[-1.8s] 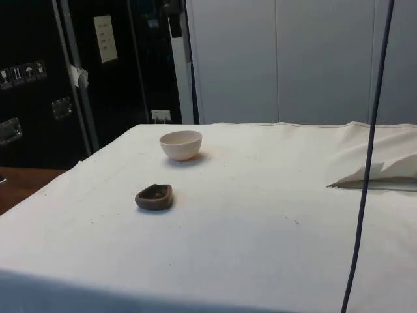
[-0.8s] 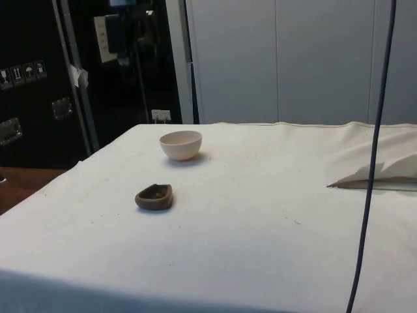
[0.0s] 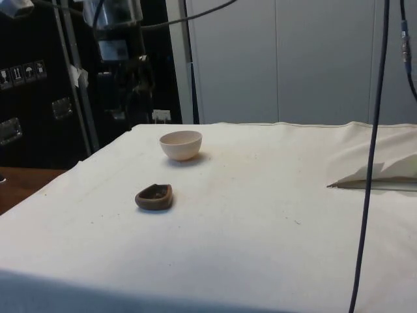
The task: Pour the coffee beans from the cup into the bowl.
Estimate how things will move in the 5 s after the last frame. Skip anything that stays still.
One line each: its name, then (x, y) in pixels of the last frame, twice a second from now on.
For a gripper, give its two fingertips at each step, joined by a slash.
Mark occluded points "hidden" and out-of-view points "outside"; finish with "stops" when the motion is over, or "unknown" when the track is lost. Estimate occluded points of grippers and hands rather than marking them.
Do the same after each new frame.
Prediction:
black robot gripper: (122, 132)/(145, 114) (124, 162)/(146, 139) (127, 190)/(148, 164) (131, 200)/(151, 173) (134, 209)/(153, 183) (136, 215)/(155, 190) (138, 217)/(156, 192) (141, 219)/(158, 194) (142, 218)/(158, 195) (144, 217)/(157, 196) (145, 215)/(156, 197)

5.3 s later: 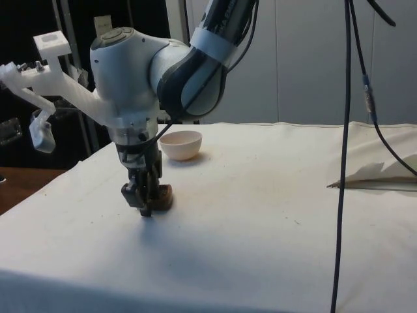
small brown wooden cup: (154, 197) (155, 197) (154, 195) (148, 169) (142, 144) (136, 118) (139, 104) (143, 95) (147, 93) (150, 92) (154, 94)
black robot gripper: (146, 215)/(155, 198) (149, 209)/(152, 203) (148, 207)/(151, 201) (142, 181)/(145, 175) (135, 155)/(139, 149) (129, 128)/(132, 123) (131, 115)/(134, 110) (136, 104)/(139, 99) (139, 100)/(142, 96) (142, 98)/(145, 94) (145, 97)/(148, 94)

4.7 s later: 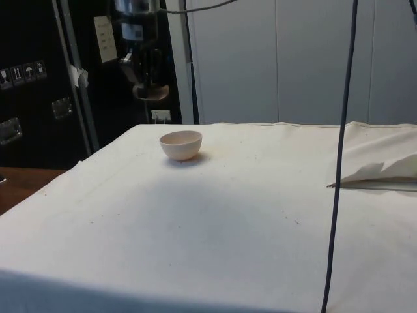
small brown wooden cup: (151, 92) (156, 95) (161, 101) (166, 107) (171, 112) (174, 115) (174, 117) (173, 118) (171, 118) (169, 117) (167, 117)
black robot gripper: (143, 96)/(146, 93) (147, 97)/(150, 94) (153, 102)/(157, 99) (159, 106)/(162, 104) (164, 110)/(167, 108) (168, 113)/(171, 110) (168, 113)/(171, 111) (167, 112)/(171, 111) (164, 110)/(168, 110) (162, 108)/(166, 109) (160, 106)/(165, 107)

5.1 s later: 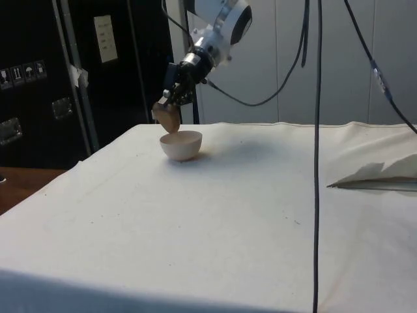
small brown wooden cup: (167, 117) (168, 108) (171, 96) (172, 88) (172, 83) (171, 81) (171, 77) (171, 72) (172, 69) stops
black robot gripper: (160, 106)/(164, 106) (162, 93)/(167, 95) (166, 80)/(170, 83) (167, 71)/(171, 74) (167, 64)/(171, 68) (166, 61)/(170, 66) (167, 57)/(171, 62) (168, 52)/(171, 57) (168, 50)/(172, 54) stops

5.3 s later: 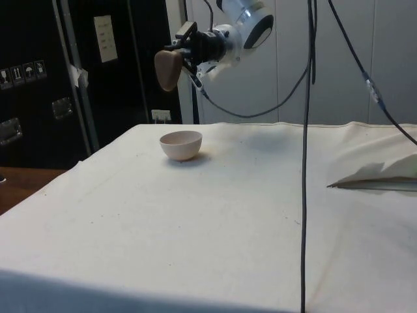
small brown wooden cup: (168, 69) (169, 67) (174, 65) (182, 61) (190, 63) (195, 68) (197, 74) (196, 81) (194, 89) (192, 97) (191, 104)
black robot gripper: (165, 48)/(168, 53) (166, 47)/(170, 52) (171, 44)/(174, 50) (181, 42)/(183, 47) (191, 44)/(192, 49) (198, 51)/(199, 55) (199, 59)/(200, 62) (198, 67)/(199, 70) (196, 76)/(197, 78) (194, 85)/(194, 87) (193, 94)/(193, 95)

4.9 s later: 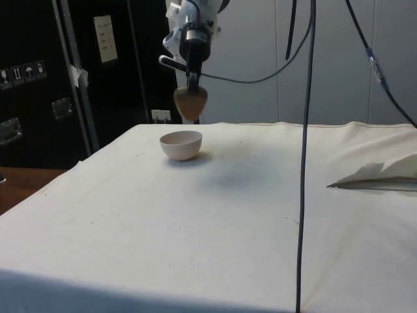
small brown wooden cup: (190, 102) (194, 110) (193, 119) (190, 133) (184, 143) (182, 153) (179, 162) (176, 168) (175, 169) stops
black robot gripper: (192, 92)/(193, 93) (195, 100)/(195, 102) (195, 110)/(194, 111) (192, 126)/(192, 125) (186, 138)/(186, 136) (184, 149)/(184, 146) (182, 160)/(182, 157) (180, 168)/(180, 165) (178, 170)/(178, 167) (177, 173)/(177, 169) (177, 175)/(177, 171)

